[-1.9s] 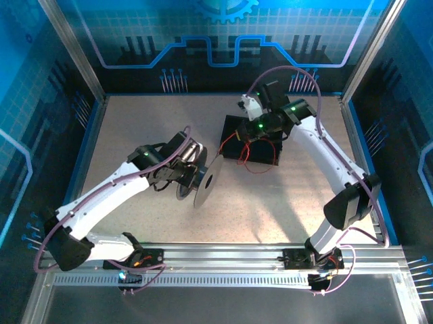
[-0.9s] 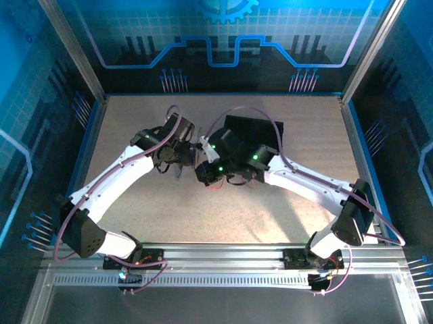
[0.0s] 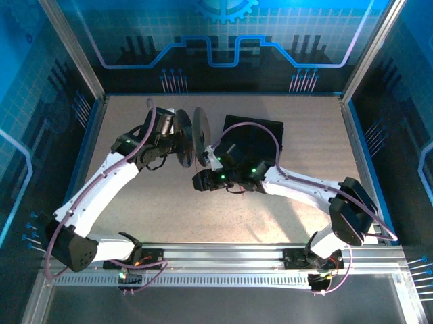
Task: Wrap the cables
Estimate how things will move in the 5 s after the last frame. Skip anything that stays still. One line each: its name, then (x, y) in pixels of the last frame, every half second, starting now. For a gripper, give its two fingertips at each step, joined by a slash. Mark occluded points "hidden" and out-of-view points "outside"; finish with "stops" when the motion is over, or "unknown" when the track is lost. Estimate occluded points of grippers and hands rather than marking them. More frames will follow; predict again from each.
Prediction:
dark grey spool: (193, 137) (192, 136) (191, 136) (191, 137) (186, 127) (181, 118) (192, 134) (214, 166) (221, 178) (210, 168) (188, 147)
thin red cable: (218, 176) (206, 169) (221, 164) (221, 164) (230, 161) (239, 159) (250, 152) (262, 142) (259, 136) (228, 130) (200, 139)
robot's left gripper: (178, 139)/(179, 139) (179, 138)/(179, 138) (177, 139)/(178, 139) (176, 140)/(177, 140) (178, 140)/(178, 140) (159, 117)/(159, 117) (170, 130)/(170, 130) (206, 175)/(207, 175) (209, 174)/(210, 174) (198, 165)/(198, 165) (174, 145)/(175, 145)
robot's right gripper: (194, 184)/(201, 182) (201, 180)/(214, 172) (237, 175)/(251, 167) (246, 173)/(259, 167) (247, 162)/(247, 162) (275, 177)/(276, 177) (288, 159)/(288, 159) (301, 129)/(302, 129) (293, 119)/(293, 119) (242, 108)/(243, 108) (206, 148)/(207, 148)

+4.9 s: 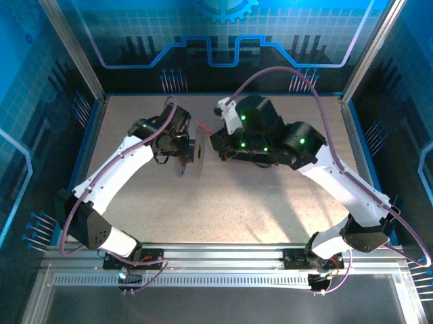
dark grey spool: (190, 150) (180, 137) (169, 123) (180, 124) (199, 143) (202, 140) (202, 139) stops
thin red cable: (202, 138) (194, 143) (187, 149) (199, 147) (227, 163) (229, 154) (217, 174) (206, 190) (208, 190) (210, 186) (210, 186)
robot's left gripper: (178, 148)/(179, 148) (154, 130)/(155, 130) (152, 126)/(153, 126) (164, 126)/(164, 126) (181, 144)/(182, 144) (182, 140)/(183, 140) (182, 139)/(183, 139) stops
robot's right gripper: (212, 139)/(212, 139) (200, 174)/(200, 173) (202, 180)/(203, 180) (218, 164)/(218, 164) (229, 155)/(229, 154) (231, 167)/(240, 163) (251, 158)/(261, 154) (246, 176)/(255, 174) (223, 193)/(230, 186) (220, 188)/(222, 187) (219, 190)/(221, 188)

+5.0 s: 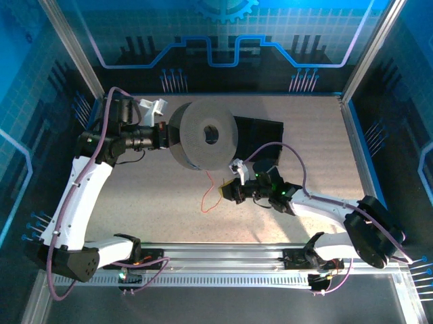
dark grey spool: (203, 136) (202, 146) (213, 186) (216, 180) (200, 165) (172, 147) (169, 139) (166, 131) (178, 135) (190, 140) (197, 143)
thin red cable: (210, 186) (230, 175) (250, 155) (233, 140) (199, 142) (176, 148) (168, 142) (161, 136) (174, 140) (186, 144) (193, 146)
robot's left gripper: (183, 136)/(184, 136) (182, 145)/(182, 145) (197, 182)/(197, 182) (203, 177)/(204, 178) (187, 164)/(188, 164) (158, 152)/(159, 151) (151, 150)/(151, 149) (154, 137)/(154, 136) (166, 138)/(166, 137) (186, 145)/(187, 145) (189, 146)/(190, 146)
robot's right gripper: (219, 190)/(221, 188) (256, 162)/(257, 162) (285, 110)/(286, 110) (246, 88)/(246, 88) (200, 96)/(200, 96) (188, 140)/(188, 140) (203, 178)/(204, 178) (214, 177)/(214, 178) (207, 164)/(214, 163) (192, 150)/(200, 139) (185, 157)/(192, 146)

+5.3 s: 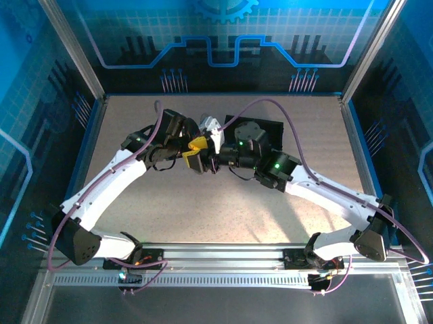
dark grey spool: (197, 144) (197, 144) (204, 144) (212, 145) (219, 154) (222, 163) (220, 161) (219, 167) (220, 170) (213, 155) (194, 150)
thin red cable: (192, 146) hidden hidden (200, 154) (206, 158) (210, 160) (211, 156) (210, 159) (209, 162) (202, 153) (184, 154)
robot's left gripper: (189, 146)/(190, 146) (189, 145)/(189, 145) (172, 137)/(173, 136) (189, 143)/(189, 143) (202, 154)/(203, 154) (205, 158)/(206, 159) (203, 153)/(203, 154) (204, 165)/(204, 166) (204, 165)/(205, 166) (199, 149)/(200, 149) (169, 159)/(170, 159)
robot's right gripper: (184, 156)/(190, 146) (187, 152)/(188, 152) (222, 171)/(223, 171) (244, 145)/(244, 145) (238, 129)/(238, 129) (239, 137)/(239, 137) (240, 137)/(240, 137) (229, 154)/(229, 153) (230, 151)/(231, 147) (261, 131)/(269, 127) (255, 157)/(270, 155)

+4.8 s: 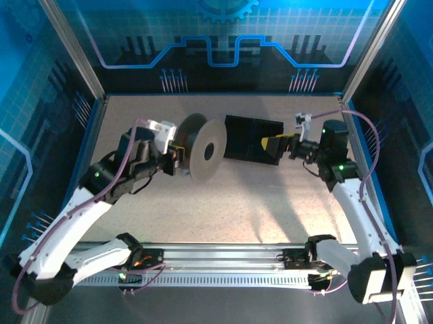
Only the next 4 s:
dark grey spool: (200, 147) (185, 154) (187, 154) (189, 148) (183, 151) (190, 152) stops
thin red cable: (189, 150) (177, 159) (179, 159) (185, 161) (179, 161) hidden hidden hidden hidden
robot's left gripper: (182, 149)/(183, 150) (169, 158)/(169, 158) (172, 158)/(173, 158) (173, 151)/(173, 151) (170, 162)/(172, 158) (156, 183)/(167, 168) (133, 178)/(151, 164) (130, 160)/(153, 153) (139, 155)/(162, 153)
robot's right gripper: (263, 140)/(276, 138) (259, 160)/(279, 162) (273, 153)/(293, 161) (276, 162)/(297, 166) (281, 169)/(304, 168) (295, 163)/(319, 166) (297, 161)/(319, 166) (287, 158)/(310, 158) (282, 149)/(304, 147)

